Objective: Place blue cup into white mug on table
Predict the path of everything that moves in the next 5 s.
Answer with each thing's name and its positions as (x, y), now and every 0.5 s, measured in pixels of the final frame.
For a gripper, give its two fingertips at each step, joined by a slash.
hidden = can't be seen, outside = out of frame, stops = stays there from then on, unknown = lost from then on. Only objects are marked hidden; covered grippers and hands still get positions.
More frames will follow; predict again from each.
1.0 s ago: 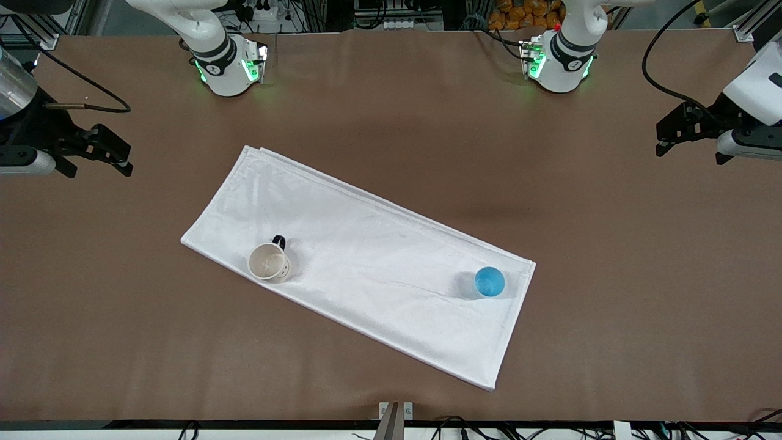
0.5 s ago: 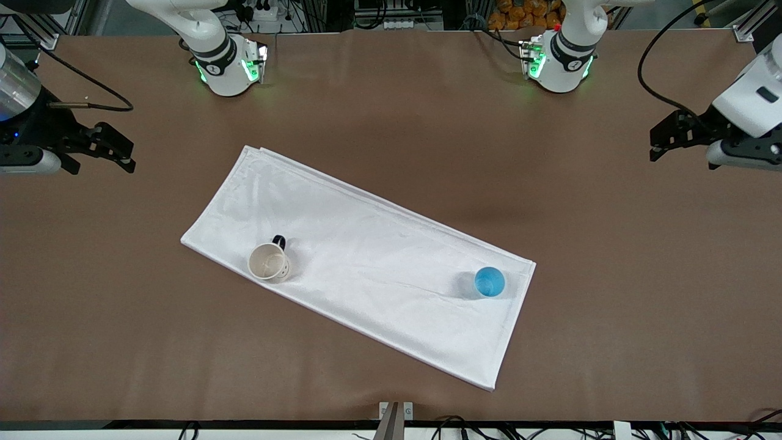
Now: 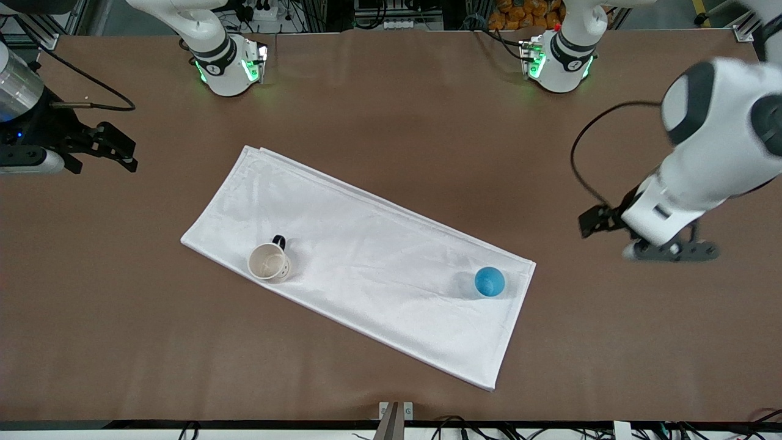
white mug: (270, 262) (270, 262) (270, 262) (270, 262) (270, 262) (270, 262) (275, 264) (308, 255) (388, 206) (434, 176) (444, 171)
blue cup: (490, 282) (490, 282) (490, 282) (490, 282) (491, 286) (503, 281) (537, 249) (553, 215) (554, 207) (553, 203) (538, 197)
robot's left gripper: (584, 234)/(629, 235) (520, 283)/(556, 282) (481, 285)/(514, 282) (483, 286)/(513, 281) (495, 286)/(502, 284) (510, 283)/(511, 283) (552, 248)/(553, 248) (567, 212)/(569, 212) (568, 205)/(569, 205) stops
robot's right gripper: (83, 169)/(134, 168) (136, 186)/(182, 181) (198, 218)/(236, 216) (243, 232)/(278, 232) (254, 239)/(287, 239) (261, 243)/(290, 243) (273, 247)/(280, 247) (310, 234)/(317, 235) (395, 180)/(402, 180) (439, 148)/(446, 148) (442, 152)/(448, 151)

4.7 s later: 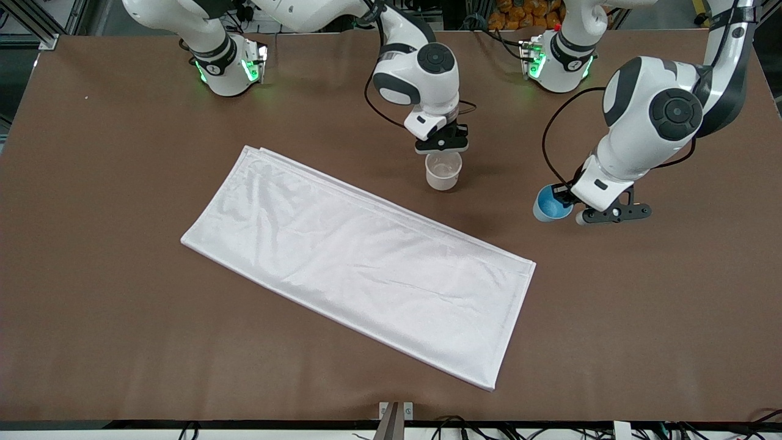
blue cup: (552, 203) (528, 192) (504, 182) (480, 171) (447, 173) stops
robot's left gripper: (565, 204)/(566, 204) (561, 198)/(563, 198) (541, 189)/(543, 189) (493, 169)/(495, 168) (457, 167)/(459, 166) (450, 179)/(467, 175) (489, 208)/(526, 197) (584, 202)/(630, 199) (627, 186)/(677, 187) (663, 156)/(718, 163) (661, 156)/(712, 167)
robot's right gripper: (440, 148)/(446, 148) (441, 153)/(451, 152) (430, 146)/(464, 144) (390, 114)/(432, 112) (258, 114)/(308, 114) (145, 148)/(197, 148) (83, 161)/(135, 160) stops

